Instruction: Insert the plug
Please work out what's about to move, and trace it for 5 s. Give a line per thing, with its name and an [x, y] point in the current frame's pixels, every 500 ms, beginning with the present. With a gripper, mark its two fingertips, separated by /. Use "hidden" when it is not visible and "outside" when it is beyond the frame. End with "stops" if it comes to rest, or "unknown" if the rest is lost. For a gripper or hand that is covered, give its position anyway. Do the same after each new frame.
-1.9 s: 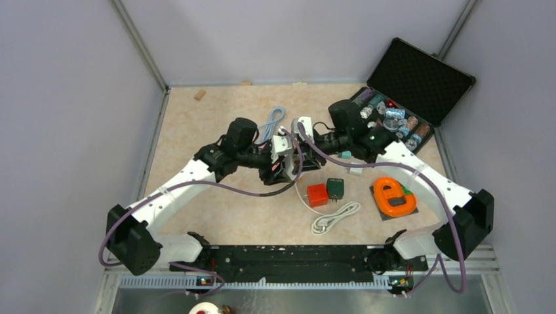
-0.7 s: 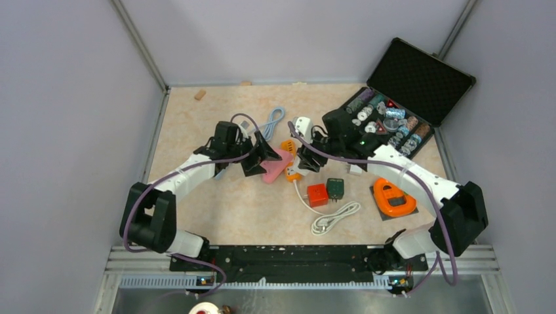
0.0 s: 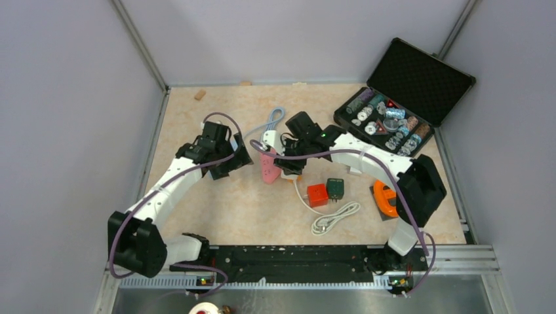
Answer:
white cube plug adapter: [289, 173] [289, 172] [289, 170] [288, 168] [286, 166] [287, 166] [293, 167] [301, 175] [311, 176] [318, 157] [319, 161]
coiled white cord: [334, 218] [334, 218] [334, 218] [332, 217] [332, 217] [332, 217] [332, 217] [332, 217] [332, 217] [331, 217] [320, 218]
robot's left gripper: [229, 173]/[251, 162] [225, 181]/[247, 170] [228, 183]/[250, 172] [229, 184]/[251, 174] [231, 185]/[253, 175] [231, 184]/[253, 174] [234, 184]/[255, 174] [261, 188]/[279, 184] [283, 181]/[299, 178] [295, 179]/[299, 178] [284, 192]/[284, 192]
robot's right gripper: [286, 170]/[287, 158] [285, 165]/[286, 152] [285, 169]/[285, 157] [284, 166]/[284, 154] [282, 165]/[282, 152] [285, 166]/[284, 153] [291, 169]/[291, 157] [298, 171]/[300, 159] [307, 173]/[313, 165] [316, 149]/[326, 142] [317, 153]/[327, 146]

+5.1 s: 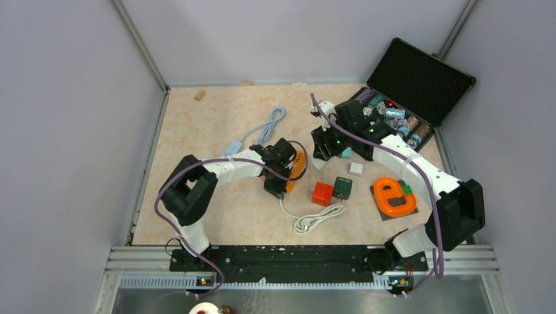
white cube plug adapter: [319, 161] [303, 170] [290, 177] [284, 181] [281, 182] [282, 181] [284, 180] [289, 181] [294, 175] [296, 166] [296, 169]
robot's left gripper: [282, 197]/[282, 197] [271, 188]/[291, 191] [233, 178]/[254, 169] [216, 184]/[238, 173] [218, 190]/[239, 179] [219, 192]/[240, 181] [219, 192]/[241, 181] [222, 191]/[243, 180] [226, 190]/[246, 179] [238, 188]/[256, 178] [248, 180]/[266, 172]
robot's right gripper: [316, 153]/[326, 146] [309, 165]/[316, 156] [277, 174]/[280, 162] [274, 184]/[276, 172] [274, 181]/[277, 169] [275, 176]/[278, 164] [276, 178]/[279, 166] [284, 179]/[287, 167] [287, 173]/[292, 161] [294, 161]/[301, 152] [294, 161]/[301, 152]

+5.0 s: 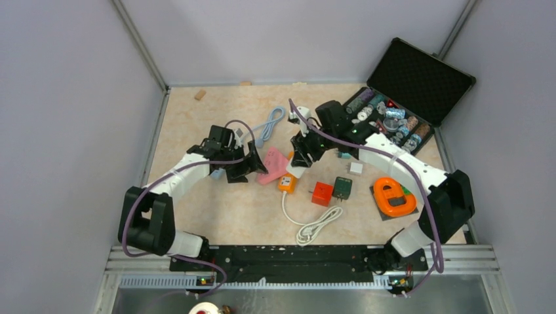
white cube plug adapter: [296, 169] [290, 171] [294, 163] [296, 157] [294, 157] [296, 157] [299, 158] [297, 160] [290, 164] [267, 172] [262, 178]
light blue power strip: [225, 160] [225, 160] [225, 160] [225, 160] [225, 160] [225, 160] [228, 166] [238, 184] [247, 198] stops
coiled light blue cord: [270, 127] [270, 127] [270, 127] [270, 127] [270, 127] [270, 127] [269, 129] [267, 138] [265, 146] hidden hidden
robot's left gripper: [249, 179]/[267, 171] [231, 170]/[253, 163] [212, 162]/[235, 158] [216, 170]/[232, 170] [233, 179]/[255, 178] [210, 158]/[233, 160] [225, 167]/[236, 167] [246, 192]/[257, 192] [231, 187]/[255, 184] [200, 180]/[218, 164] [202, 191]/[218, 174]
robot's right gripper: [294, 162]/[300, 153] [283, 165]/[288, 155] [290, 158]/[296, 148] [293, 148]/[302, 139] [292, 149]/[300, 141] [292, 149]/[301, 142] [296, 149]/[305, 143] [296, 152]/[304, 145] [285, 157]/[293, 150] [258, 170]/[262, 160] [249, 176]/[251, 164]

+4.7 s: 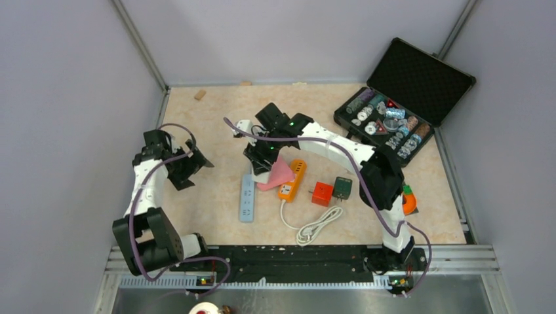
white cube plug adapter: [261, 174] [264, 181] [268, 185] [281, 174] [281, 165] [274, 156] [272, 154] [276, 156] [278, 157] [279, 159] [273, 162]
robot's left gripper: [195, 183]/[212, 166] [208, 191]/[224, 174] [232, 181]/[248, 172] [254, 175]/[266, 170] [253, 171]/[267, 165] [241, 175]/[258, 169] [240, 177]/[258, 172] [255, 165]/[271, 168] [265, 149]/[279, 158] [276, 155]/[285, 162] [274, 157]/[284, 163]
robot's right gripper: [255, 172]/[259, 161] [246, 177]/[248, 165] [264, 183]/[265, 170] [281, 176]/[281, 162] [283, 168]/[285, 154] [264, 139]/[272, 130] [265, 150]/[274, 143] [268, 150]/[278, 145] [270, 158]/[280, 155] [269, 156]/[280, 153] [273, 151]/[291, 147]

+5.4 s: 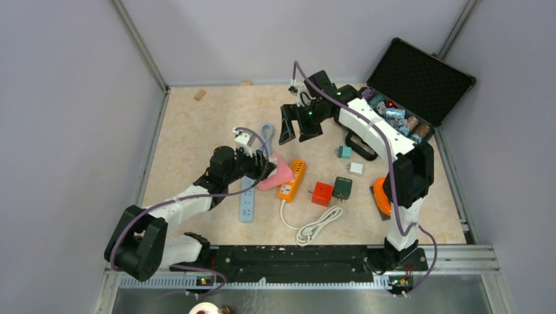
white cube plug adapter: [269, 164] [267, 161] [265, 159] [268, 158] [271, 156] [273, 155] [273, 154] [272, 155] [269, 156] [265, 154] [262, 147]
robot's left gripper: [264, 160]/[276, 165] [255, 157]/[267, 159] [259, 156]/[271, 159] [262, 153]/[273, 157] [269, 152]/[279, 157] [268, 151]/[280, 156] [269, 151]/[281, 156] [268, 154]/[281, 157] [267, 155]/[279, 157] [260, 147]/[273, 149] [252, 136]/[264, 131]
robot's right gripper: [281, 143]/[299, 141] [279, 154]/[293, 153] [284, 164]/[284, 164] [290, 176]/[290, 176] [292, 180]/[292, 180] [292, 180]/[292, 180] [292, 180]/[292, 180] [297, 187]/[297, 187] [299, 187]/[299, 187] [283, 157]/[299, 152] [277, 149]/[294, 135]

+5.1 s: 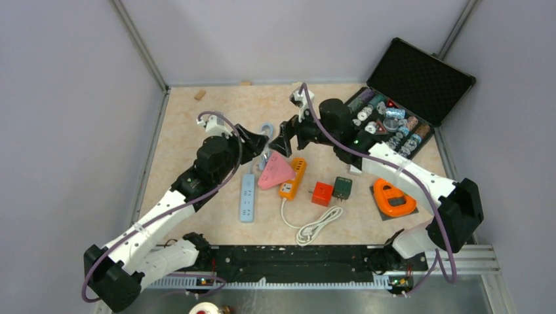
white cube plug adapter: [261, 145] hidden hidden hidden [275, 148] [284, 162] [288, 170] [284, 166] [278, 161] [251, 166] [252, 159]
robot's left gripper: [255, 143]/[266, 136] [254, 145]/[263, 136] [253, 140]/[262, 130] [256, 138]/[265, 128] [256, 138]/[270, 124] [265, 150]/[276, 140] [281, 172]/[288, 163] [283, 172]/[290, 164] [276, 160]/[285, 156] [243, 166]/[258, 166] [247, 156]/[262, 156]
robot's right gripper: [269, 144]/[286, 129] [260, 143]/[275, 125] [264, 146]/[279, 129] [253, 149]/[268, 133] [259, 146]/[268, 135] [289, 174]/[292, 158] [290, 180]/[292, 164] [286, 174]/[288, 157] [283, 165]/[293, 148] [283, 148]/[298, 146] [288, 170]/[302, 171]

